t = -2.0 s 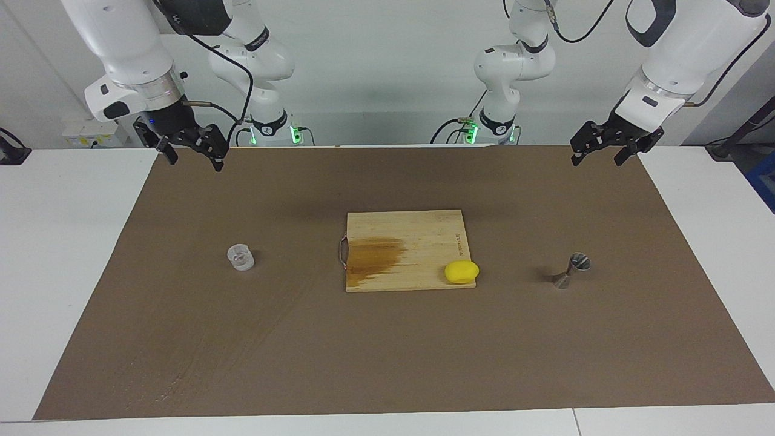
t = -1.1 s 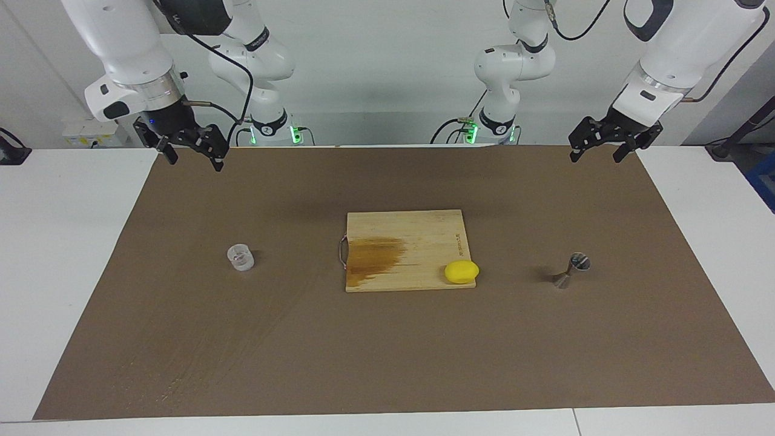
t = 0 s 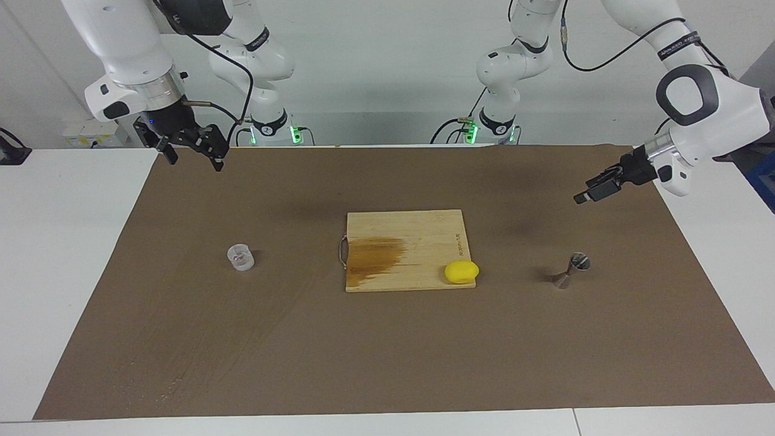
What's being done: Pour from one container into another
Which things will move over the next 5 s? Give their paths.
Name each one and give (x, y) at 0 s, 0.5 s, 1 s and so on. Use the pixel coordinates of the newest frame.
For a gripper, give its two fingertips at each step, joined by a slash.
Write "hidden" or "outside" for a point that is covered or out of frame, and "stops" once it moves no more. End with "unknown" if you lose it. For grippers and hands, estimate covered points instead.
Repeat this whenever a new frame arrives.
metal jigger: (572, 270) (572, 270) (572, 270) (572, 270) (572, 270) (571, 270) (568, 270) (544, 269) (465, 258) (402, 241) (368, 234)
robot's left gripper: (577, 199)/(588, 185) (600, 232)/(577, 208) (605, 248)/(574, 226) (598, 262)/(566, 242) (596, 266)/(566, 247) (592, 268)/(563, 250) (584, 267)/(567, 257) (560, 266)/(544, 253) (480, 256)/(465, 241) (404, 235)/(393, 220) (372, 232)/(363, 217)

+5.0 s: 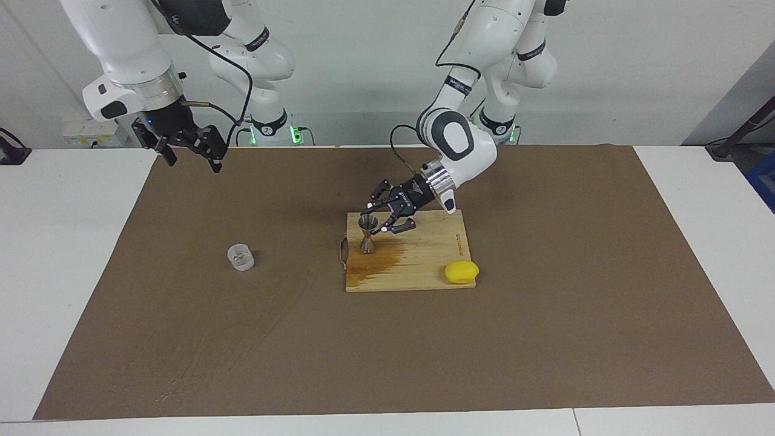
small clear cup: (241, 257) (241, 257) (241, 257) (241, 257) (241, 257) (241, 257) (241, 257) (241, 257) (245, 254) (274, 244) (326, 241)
robot's left gripper: (372, 232)/(363, 217) (374, 237)/(365, 222) (375, 238)/(365, 223) (382, 242)/(365, 214) (389, 242)/(369, 213) (453, 254)/(425, 232) (506, 264)/(483, 249) (527, 259)/(524, 246) (522, 224)/(545, 211) (554, 190)/(591, 189) (577, 166)/(616, 165)
robot's right gripper: (175, 162)/(217, 168) (170, 174)/(204, 189) (190, 196)/(203, 223) (207, 227)/(210, 257) (221, 236)/(218, 265) (232, 244)/(229, 273) (239, 246)/(237, 273) (246, 251)/(244, 270) (243, 252)/(242, 268) (273, 241)/(272, 258) (323, 243)/(324, 259)

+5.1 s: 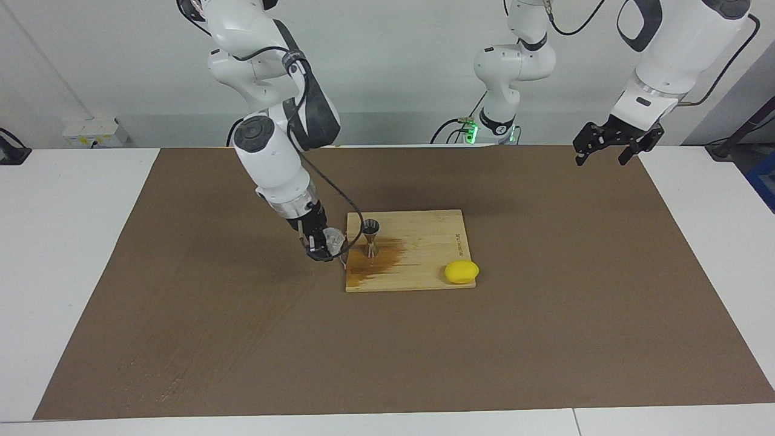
small clear cup: (334, 241) (340, 239) (346, 234) (349, 230) (351, 226) stops
robot's right gripper: (328, 243)/(329, 259) (339, 238)/(343, 253) (345, 232)/(352, 246) (347, 230)/(356, 243) (345, 229)/(356, 242) (345, 225)/(356, 237) (343, 225)/(355, 237) (345, 224)/(358, 236) stops

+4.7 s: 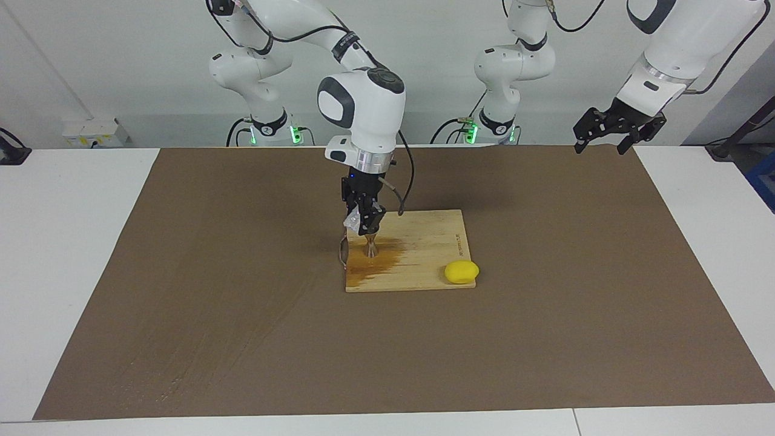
small clear cup: (355, 219) (350, 223) (350, 225) (333, 233) (276, 256) (249, 258) stops
robot's right gripper: (351, 221)/(361, 233) (347, 223)/(356, 236) (351, 222)/(357, 236) (333, 234)/(333, 251) (281, 253)/(278, 271) (254, 255)/(252, 271) (254, 250)/(251, 271) (247, 243)/(242, 273) (233, 233)/(230, 261) (243, 233)/(268, 247) (224, 226)/(260, 233)

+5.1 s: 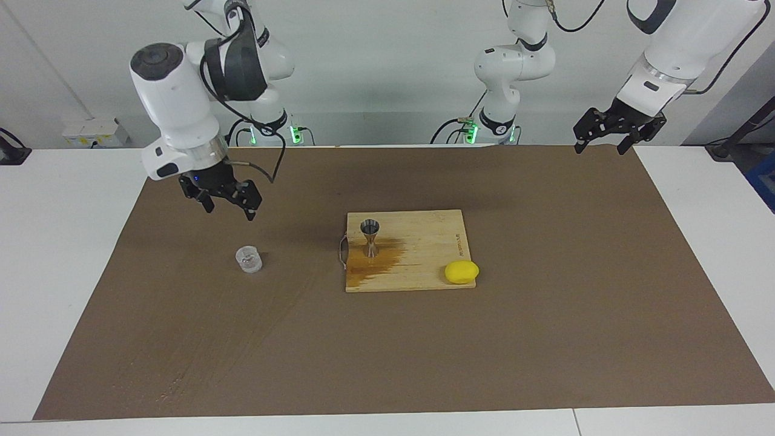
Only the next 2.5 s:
robot's right gripper: (213, 211)/(251, 218) (187, 167)/(228, 174) (189, 165)/(231, 172) stops

